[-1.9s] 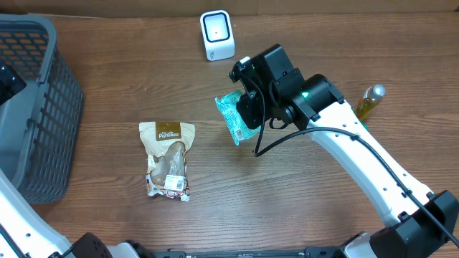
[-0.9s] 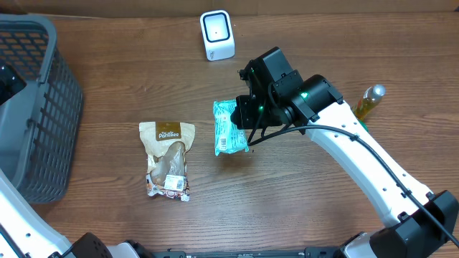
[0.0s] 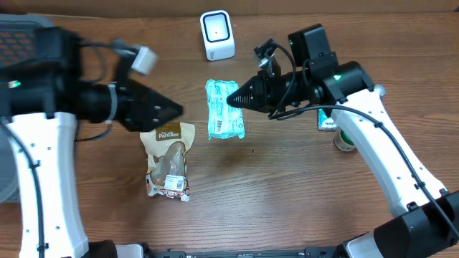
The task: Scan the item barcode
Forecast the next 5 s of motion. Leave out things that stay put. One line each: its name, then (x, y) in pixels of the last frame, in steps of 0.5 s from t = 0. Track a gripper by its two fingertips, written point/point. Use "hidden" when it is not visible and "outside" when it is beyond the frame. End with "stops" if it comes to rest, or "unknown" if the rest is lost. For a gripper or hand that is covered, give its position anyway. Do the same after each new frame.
teal wipes packet: (224, 110) (223, 110) (223, 100) (223, 94) (223, 94) (223, 95) (224, 95) (226, 94) (232, 90) (237, 86) (240, 82)
robot's left gripper: (174, 102)/(186, 110) (202, 108)/(218, 113) (204, 114)/(218, 112) (211, 109)/(220, 109) (215, 107)/(221, 107) (219, 108)/(221, 108) (224, 110)/(224, 110) (227, 108)/(227, 108) (232, 106)/(233, 106) (238, 101)/(238, 101) (238, 98)/(239, 98)
robot's right gripper: (231, 103)/(231, 103) (229, 103)/(229, 103) (233, 98)/(233, 98) (232, 88)/(232, 88) (231, 89)/(231, 89) (231, 89)/(231, 89) (231, 89)/(231, 89) (226, 85)/(236, 89) (235, 80)/(240, 83) (237, 78)/(239, 79) (242, 77)/(243, 78)

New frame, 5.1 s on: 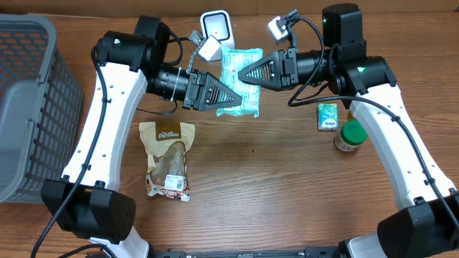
teal wipes packet: (240, 82) (246, 75) (233, 91) (228, 80) (229, 51) hidden hidden hidden (208, 16) hidden hidden
robot's left gripper: (238, 98)/(239, 98) (219, 77)/(227, 87) (164, 62)/(188, 72) (118, 64)/(154, 69) stops
robot's right gripper: (243, 77)/(243, 78) (247, 71)/(248, 71) (235, 87)/(237, 87) (237, 90)/(238, 89) (238, 37)/(239, 36) (217, 28)/(218, 27) (204, 2)/(205, 0) (205, 5)/(206, 4) (211, 21)/(211, 20) (210, 29)/(211, 28) (211, 24)/(212, 23)

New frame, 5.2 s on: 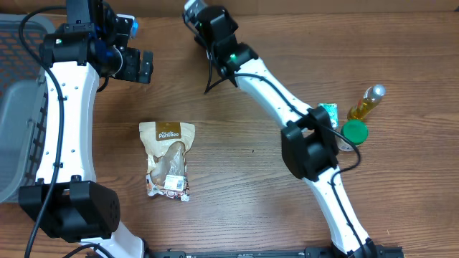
teal wipes packet: hidden (240, 13) (276, 113) (286, 142) (294, 144) (297, 145) (297, 145) (302, 145) (315, 146) (322, 146) (322, 145)
robot's right gripper: (213, 15)/(214, 14) (252, 33)/(253, 33) (277, 112)/(278, 112) (288, 140)/(290, 140) (282, 136)/(305, 134) (276, 124)/(302, 124) (271, 130)/(273, 130) (281, 142)/(281, 142) (304, 147)/(306, 147) (274, 147)/(284, 147) (207, 156)/(220, 154)

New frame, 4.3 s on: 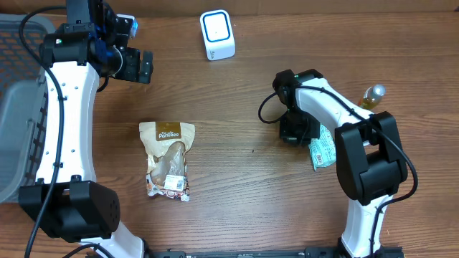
beige and brown snack pouch: (167, 160) (167, 160) (167, 160) (167, 160) (167, 160) (165, 160) (168, 161) (212, 144) (221, 142) stops
robot's right gripper: (297, 146)/(301, 146) (229, 149)/(242, 148) (190, 158)/(202, 156) (170, 161)/(191, 155) (170, 150)/(187, 148) (173, 157)/(180, 156) (185, 158)/(185, 158) (233, 141)/(233, 141) (237, 144)/(243, 145) (252, 157)/(252, 158) (232, 173)/(236, 174)

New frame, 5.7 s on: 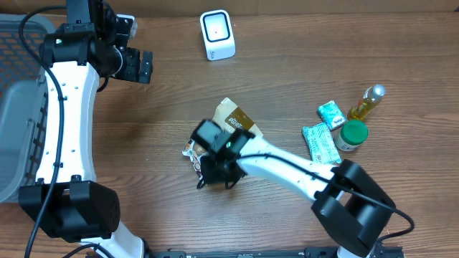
beige and brown snack pouch: (222, 140) (222, 141) (222, 141) (222, 142) (222, 142) (221, 156) (215, 165) stops
robot's left gripper: (115, 64)/(152, 69) (115, 64)/(152, 69) (115, 64)/(152, 69) (115, 64)/(152, 69) (115, 64)/(152, 69) (115, 64)/(152, 69) (115, 64)/(152, 69) (115, 64)/(152, 69) (115, 64)/(152, 69) (115, 64)/(152, 69) (152, 95)/(167, 93)
robot's right gripper: (210, 176)/(219, 175) (225, 110)/(242, 109) (222, 115)/(254, 113) (216, 128)/(245, 115) (222, 137)/(247, 122) (221, 157)/(246, 142) (221, 144)/(252, 130) stops

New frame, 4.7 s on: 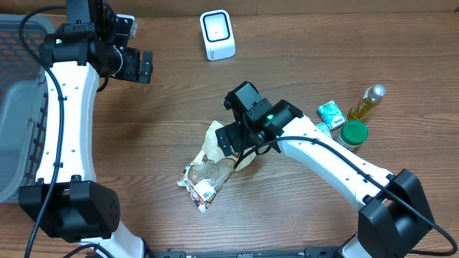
beige and brown snack pouch: (215, 165) (215, 165) (215, 165) (215, 165) (218, 162) (220, 157) (220, 150) stops
robot's left gripper: (115, 64)/(152, 68) (183, 122)/(184, 122) (182, 144)/(184, 143) (168, 175)/(182, 173) (175, 188)/(195, 184) (181, 178)/(202, 173) (184, 169)/(205, 165) stops
robot's right gripper: (222, 144)/(253, 131) (222, 147)/(254, 136) (235, 143)/(265, 136) (223, 138)/(252, 130) (222, 144)/(250, 136) (224, 154)/(251, 146) (222, 149)/(250, 141) (221, 141)/(249, 132) (224, 150)/(251, 142) (222, 148)/(250, 141) (221, 150)/(243, 146)

